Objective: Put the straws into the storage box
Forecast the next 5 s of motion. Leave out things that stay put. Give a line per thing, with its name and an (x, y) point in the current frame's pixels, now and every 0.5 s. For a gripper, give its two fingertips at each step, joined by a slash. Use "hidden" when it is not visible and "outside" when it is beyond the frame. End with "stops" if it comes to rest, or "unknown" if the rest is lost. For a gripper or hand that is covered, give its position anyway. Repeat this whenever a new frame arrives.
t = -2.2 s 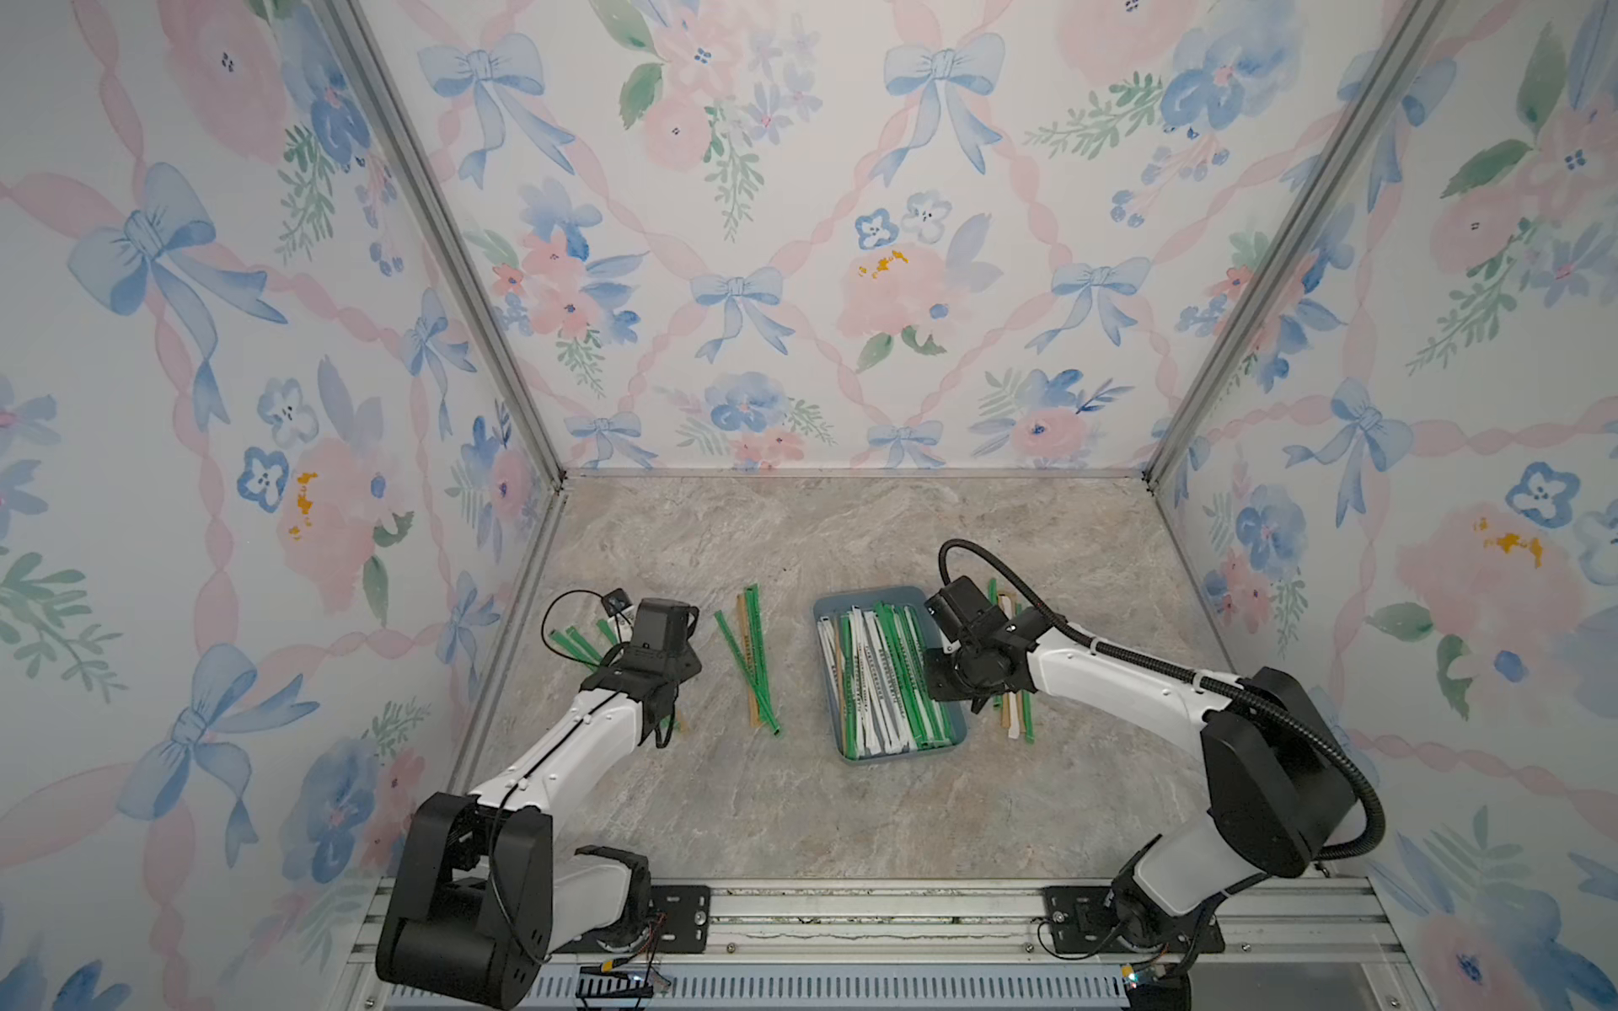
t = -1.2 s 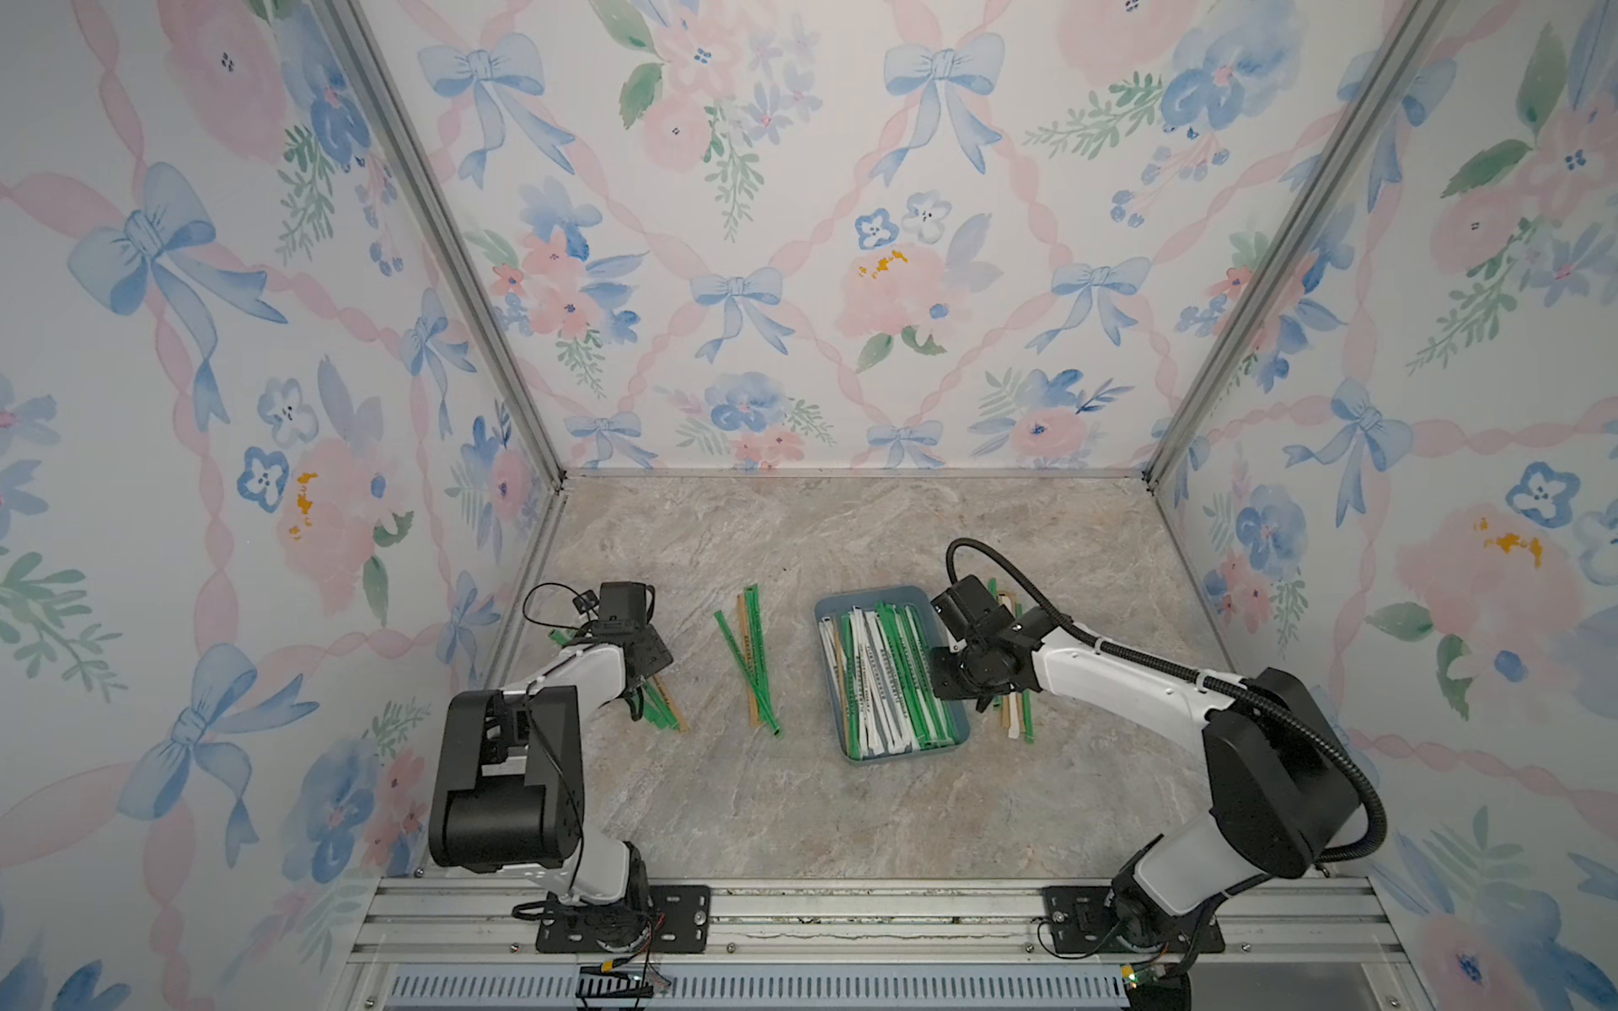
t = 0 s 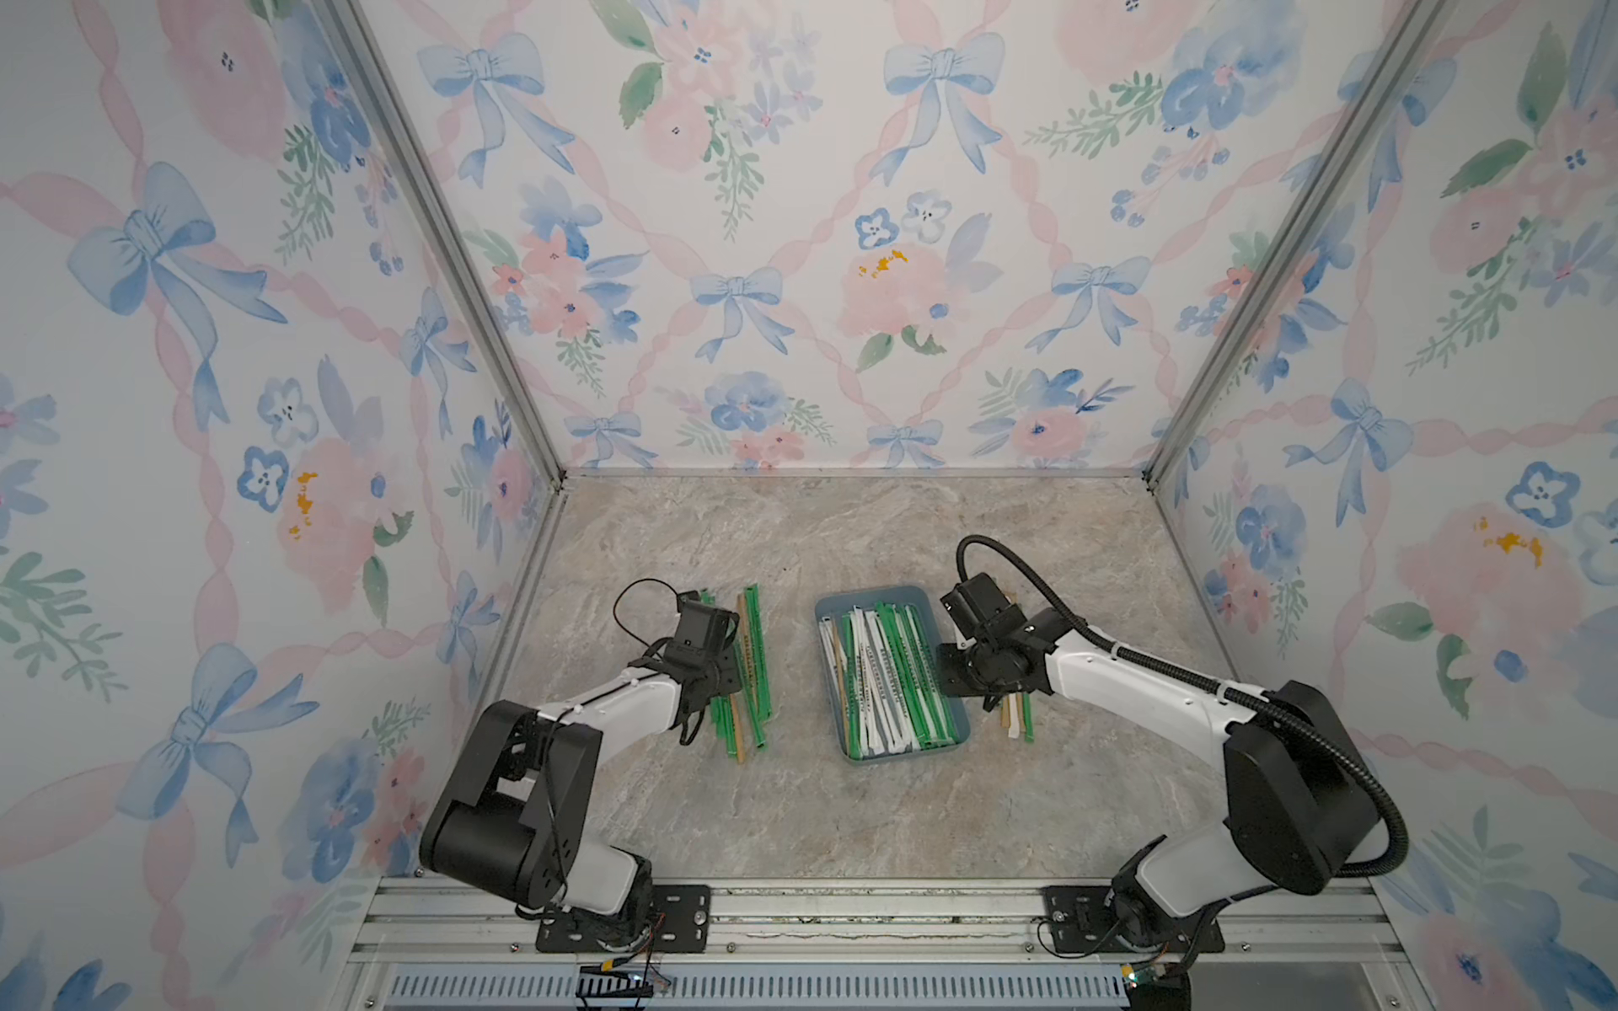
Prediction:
green wrapped straw: (718, 670) (716, 669) (707, 667) (705, 667) (703, 666) (692, 661) (781, 635) (860, 659) (871, 676) stops
robot's left gripper: (698, 672)/(730, 665) (693, 677)/(720, 668) (680, 674)/(708, 663) (682, 680)/(703, 671) (686, 674)/(695, 671) (688, 676)/(689, 675) (774, 641)/(775, 641) (859, 678)/(860, 677) (862, 677)/(894, 671) (825, 652)/(885, 642) (802, 652)/(860, 639)
robot's right gripper: (942, 678)/(959, 677) (942, 678)/(959, 677) (942, 678)/(959, 677) (942, 678)/(959, 677) (946, 676)/(964, 676) (978, 663)/(997, 665) (1000, 659)/(1019, 661) (1015, 658)/(1035, 662) (1018, 660)/(1037, 663) (994, 664)/(1011, 666) (988, 666)/(1003, 666)

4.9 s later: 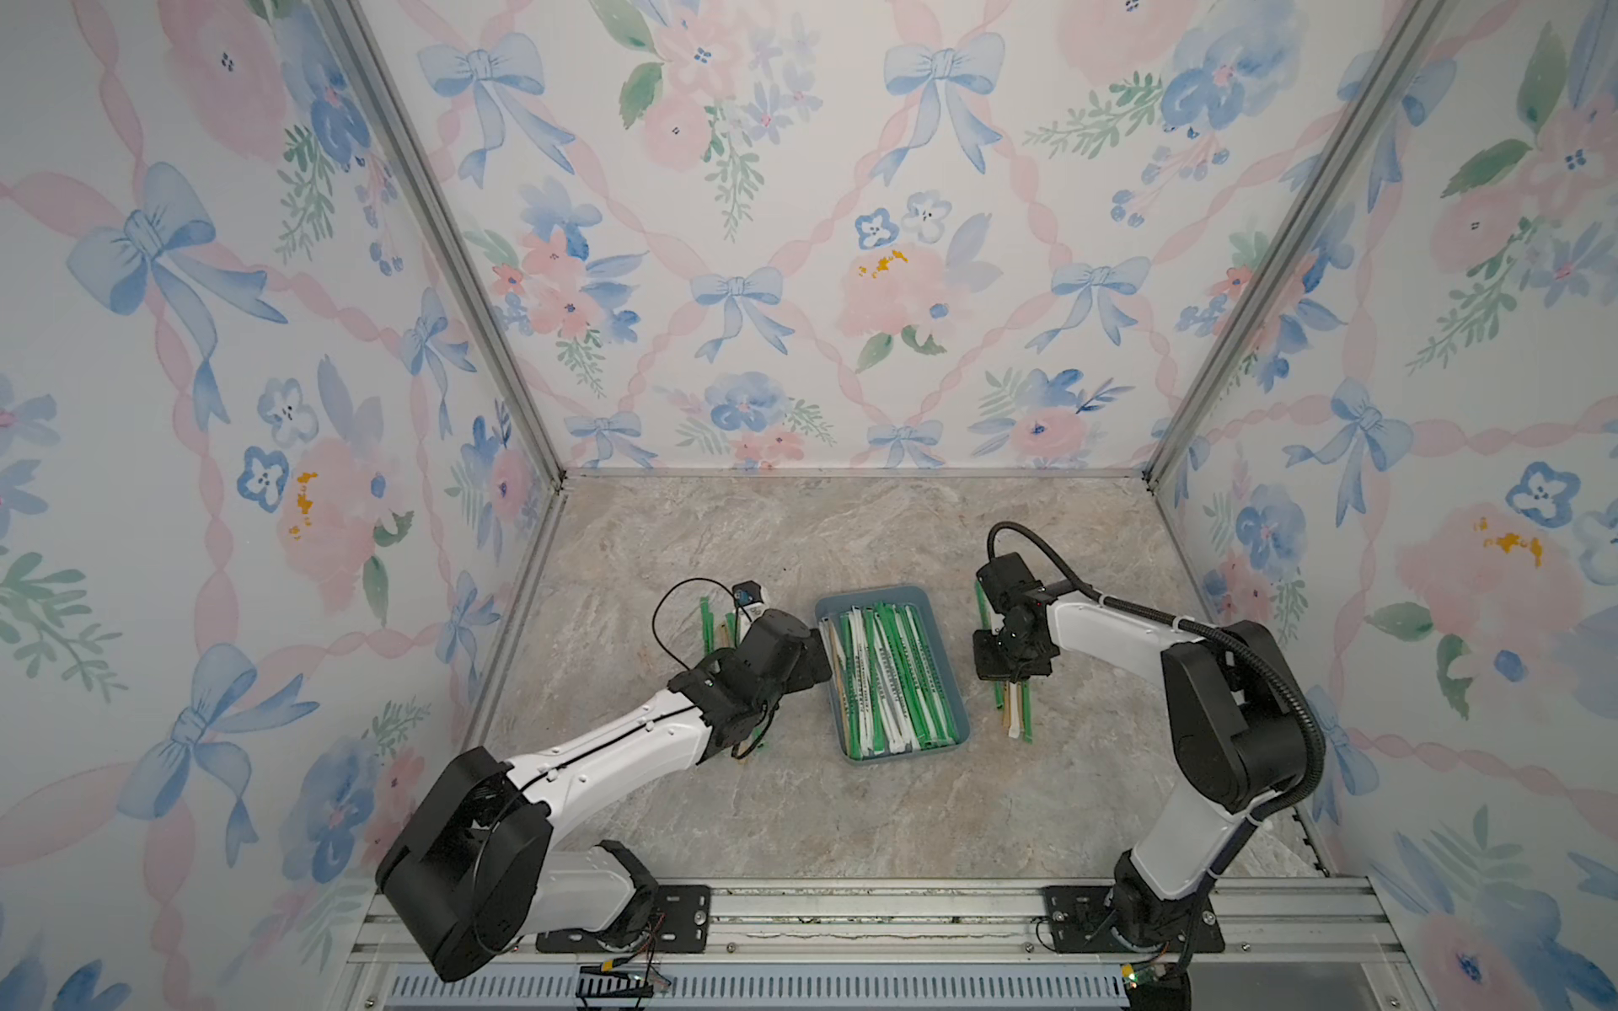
green wrapped straw: (988, 645) (962, 635) (936, 626) (923, 638) (914, 655) (905, 672) stops
robot's left gripper: (803, 652)/(862, 640) (793, 657)/(852, 644) (765, 660)/(824, 645) (723, 650)/(782, 631) (701, 663)/(747, 646) (708, 679)/(736, 668) (732, 691)/(751, 685) (739, 692)/(754, 688) (739, 694)/(751, 691) (741, 693)/(747, 692) (748, 670)/(749, 670)
robot's right gripper: (989, 664)/(1005, 665) (987, 669)/(1000, 669) (992, 672)/(997, 672) (990, 647)/(990, 647) (923, 675)/(924, 675) (910, 697)/(920, 696) (915, 687)/(928, 685) stops

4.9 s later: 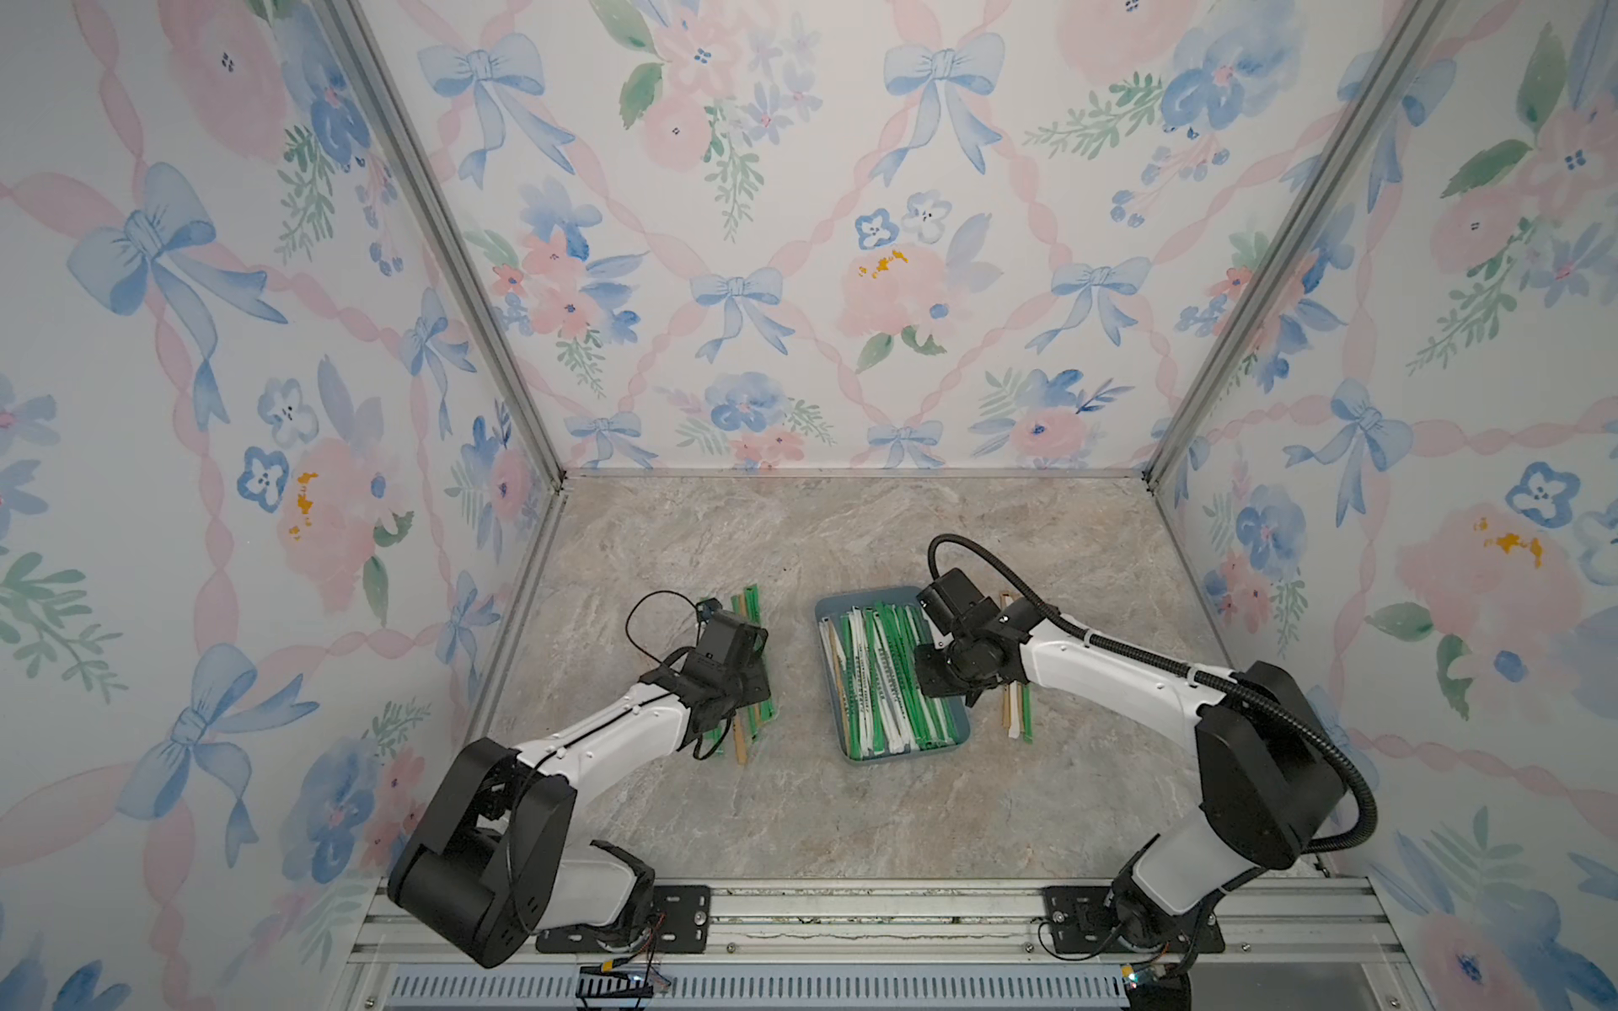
green wrapped straw: (748, 667) (822, 634) (875, 672) stops
tan wrapped straw: (1004, 662) (1004, 662) (1004, 662) (1004, 662) (1004, 662) (1004, 662) (986, 638) (969, 614) (908, 635) (886, 666) (889, 674)
robot's left gripper: (746, 678)/(747, 677) (821, 648)/(823, 648) (862, 673)/(868, 673) (845, 669)/(882, 664) (807, 666)/(866, 656) (788, 667)/(846, 654) (770, 668)/(828, 654) (749, 662)/(807, 644) (708, 662)/(760, 639) (712, 673)/(739, 661) (723, 691)/(737, 685)
robot's right gripper: (924, 681)/(937, 679) (927, 677)/(940, 676) (979, 664)/(994, 665) (1009, 668)/(1024, 670) (1001, 681)/(1015, 682) (997, 690)/(1010, 691) (993, 693)/(1000, 693) (985, 677)/(986, 677) (904, 688)/(904, 688) (901, 716)/(904, 716) (902, 705)/(915, 703)

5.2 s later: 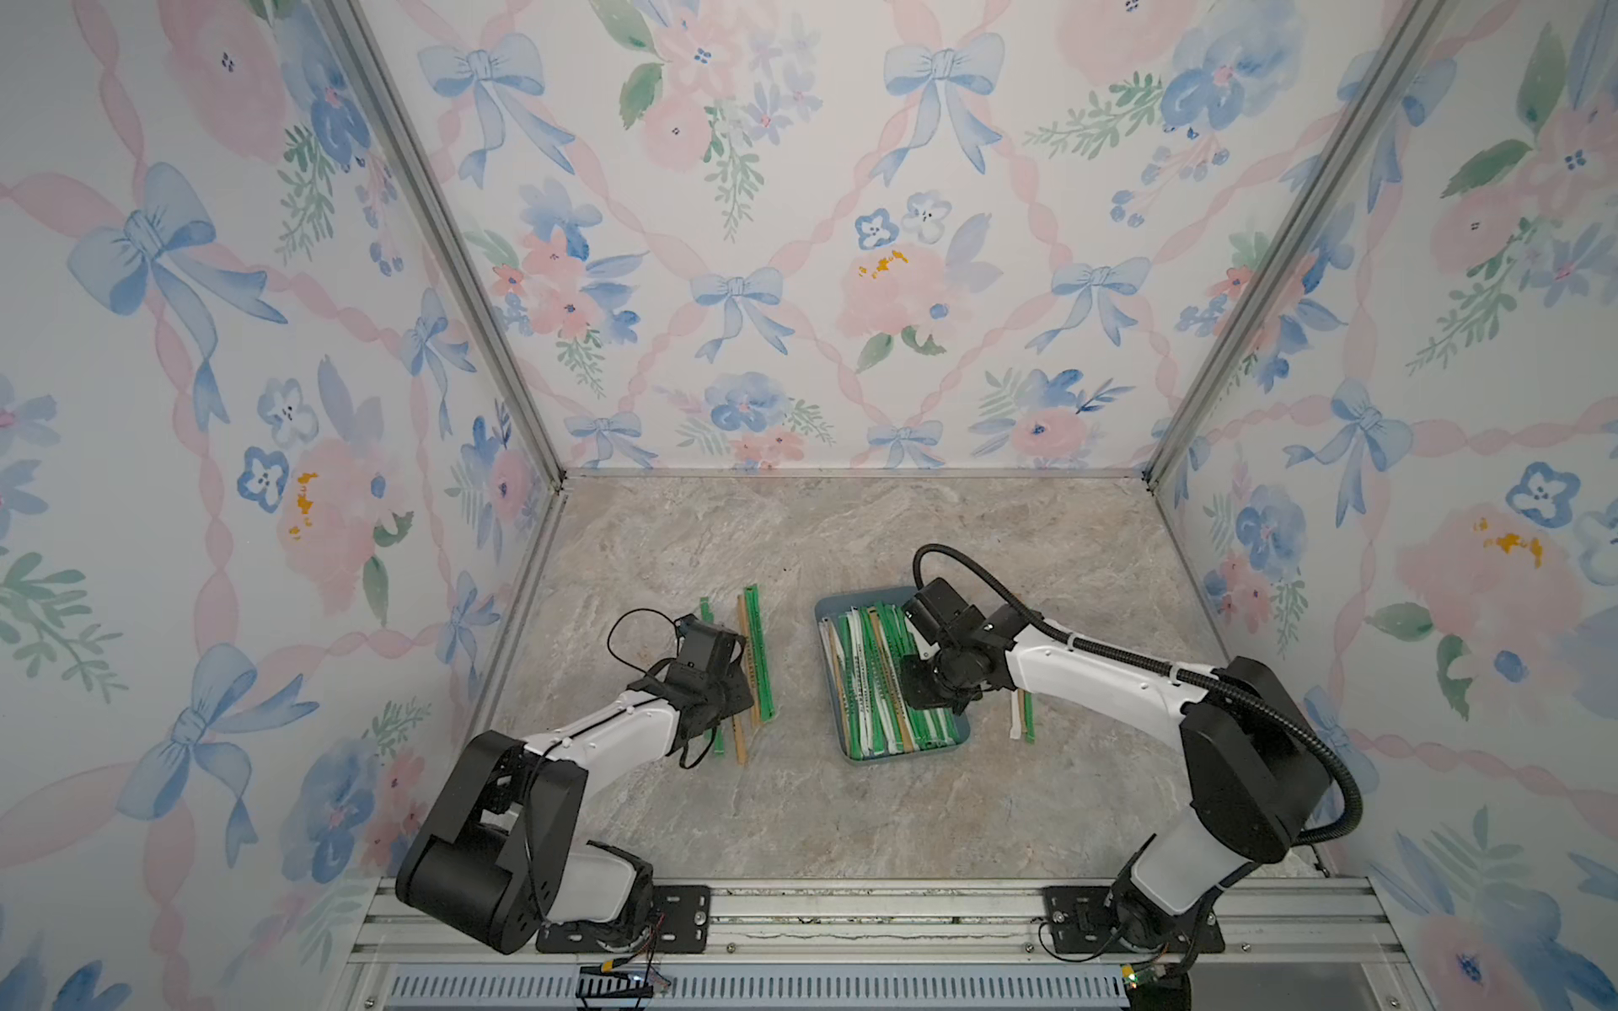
orange wrapped straw: (733, 693) (767, 680) (800, 667) (828, 661) (834, 678) stops
tan wrapped straw: (746, 662) (746, 662) (746, 662) (746, 662) (746, 662) (746, 662) (746, 662) (746, 662) (760, 660) (796, 654) (832, 648)
robot's left gripper: (723, 694)/(737, 689) (734, 689)/(738, 688) (751, 670)/(752, 670) (840, 665)/(841, 665) (842, 679)/(867, 673) (758, 651)/(786, 641) (727, 683)/(753, 674) (731, 686)/(755, 679) (734, 687)/(748, 684) (739, 680)/(741, 680) (825, 661)/(827, 660)
robot's right gripper: (907, 695)/(920, 694) (931, 678)/(944, 678) (951, 676)/(965, 676) (959, 675)/(973, 676) stops

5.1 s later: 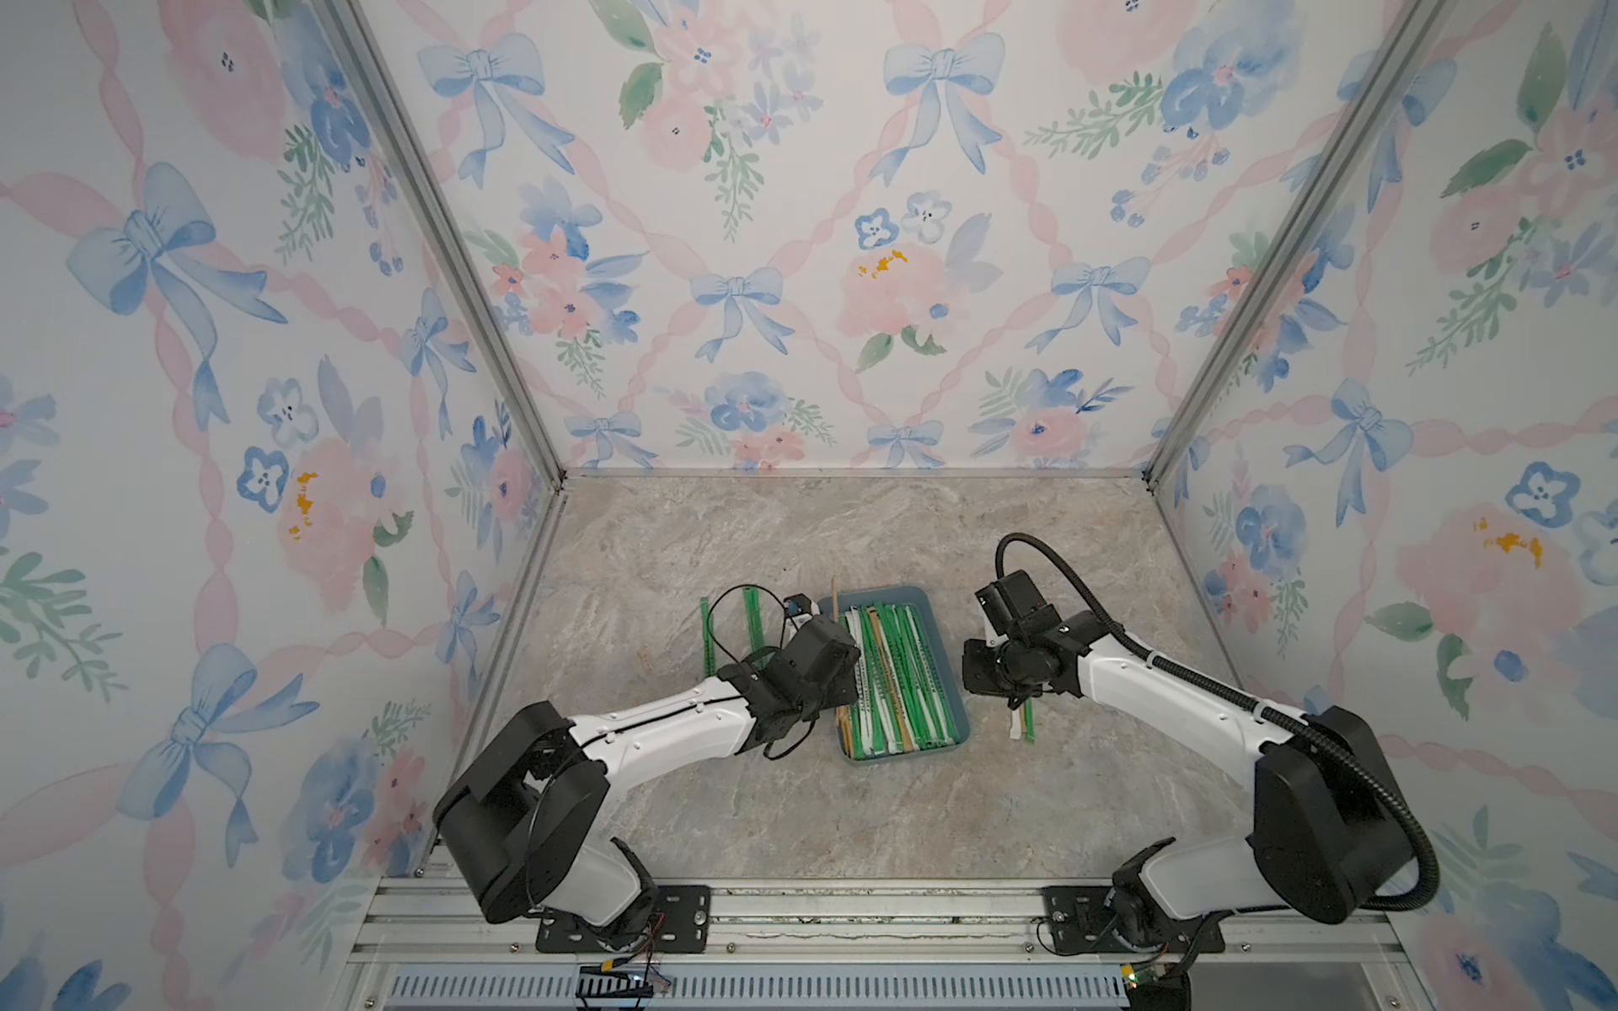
green wrapped straw: (756, 652) (756, 652) (756, 652) (756, 652) (756, 652) (756, 652) (750, 652) (750, 645) (798, 636) (857, 661) (862, 677)
robot's left gripper: (839, 673)/(841, 673) (838, 688)/(868, 680) (758, 662)/(791, 649) (738, 680)/(762, 672) (741, 680)/(763, 674) (743, 681)/(759, 677) (744, 677)/(752, 675) (745, 676)/(746, 675) (810, 653)/(811, 652) (845, 684)/(864, 682) (798, 654)/(831, 648)
robot's right gripper: (966, 676)/(980, 678) (957, 680)/(970, 682) (937, 695)/(950, 696) (929, 704)/(942, 704) (942, 696)/(955, 697) (951, 691)/(964, 693) (955, 689)/(968, 690) (949, 690)/(962, 691) (928, 701)/(941, 701) (924, 693)/(945, 694) (952, 669)/(983, 672)

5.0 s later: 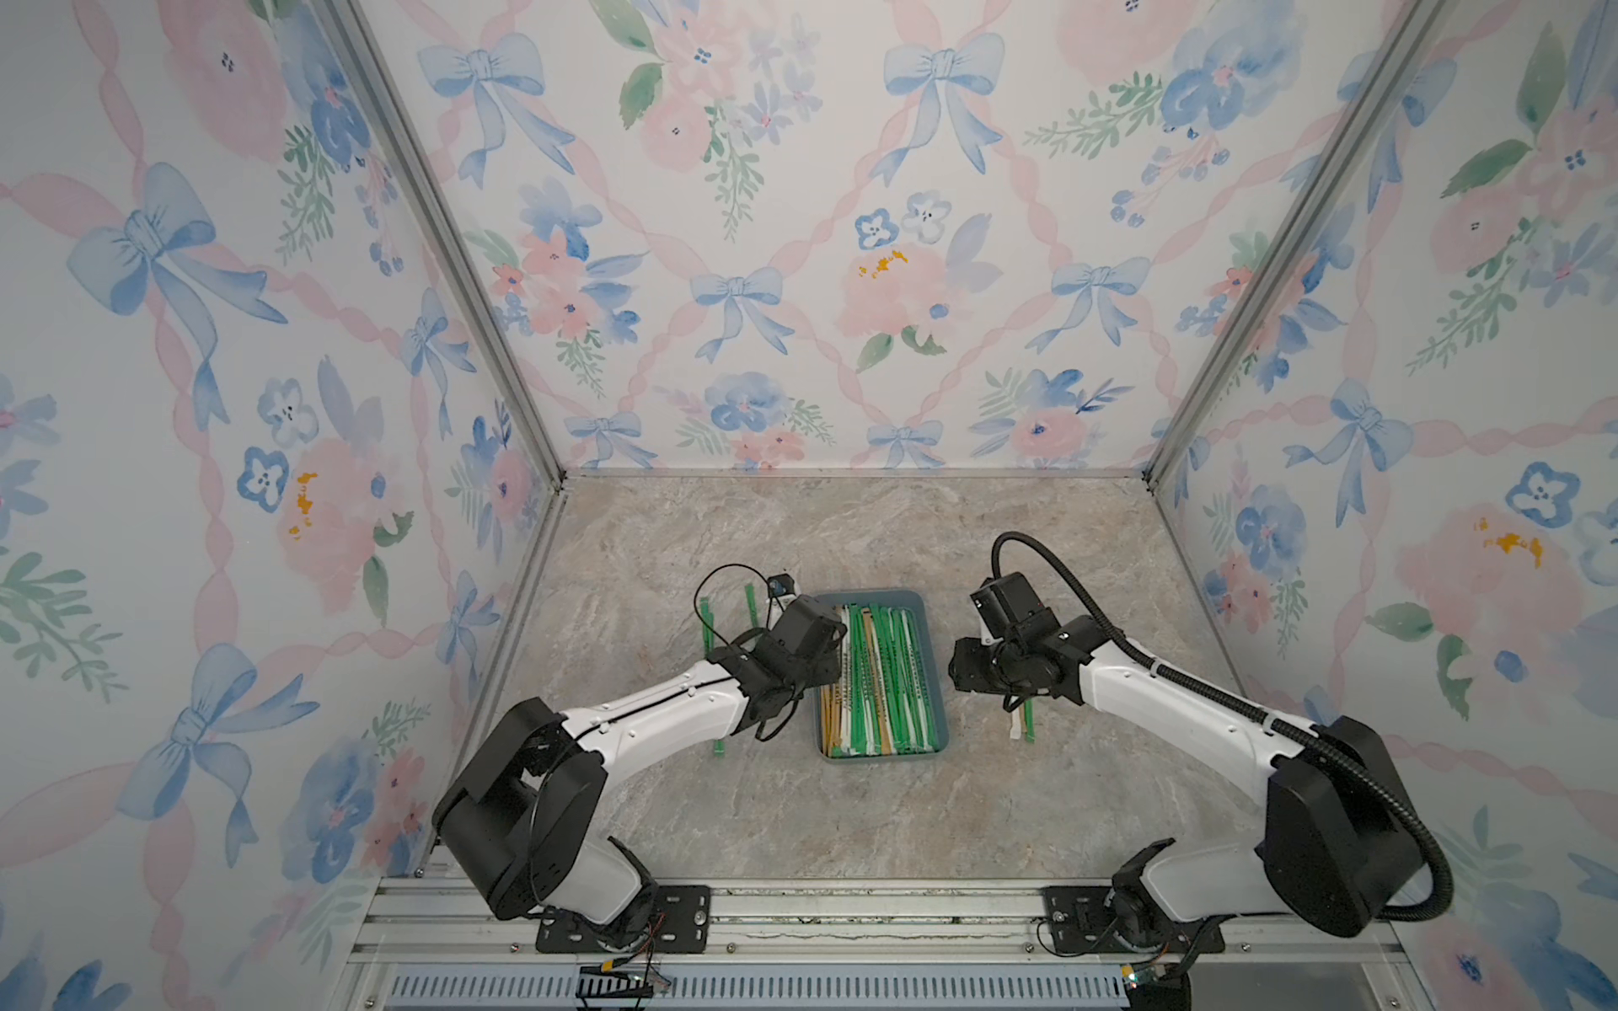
green wrapped straw: (764, 652) (764, 652) (764, 652) (792, 657) (838, 665) (885, 672) stops
green wrapped straw: (1026, 672) (1026, 672) (1026, 672) (1026, 672) (1026, 672) (1026, 672) (1036, 672) (1047, 655) (931, 655) (906, 660) (905, 667)
robot's left gripper: (798, 654)/(831, 648) (756, 661)/(788, 654) (748, 671)/(775, 665) (765, 666)/(766, 666) (824, 672)/(825, 672) (871, 684)/(873, 684) (865, 693)/(879, 693) (839, 677)/(877, 675) (742, 676)/(782, 664) (723, 685)/(756, 676) (712, 694)/(744, 685)
robot's right gripper: (952, 669)/(983, 672) (990, 668)/(1042, 673) (1008, 669)/(1073, 678) (1024, 679)/(1089, 689) (1027, 681)/(1072, 690) (1027, 689)/(1062, 697) (1037, 689)/(1052, 692) (1046, 669)/(1048, 669) (925, 666)/(928, 666) (913, 686)/(916, 686) (912, 690)/(923, 690)

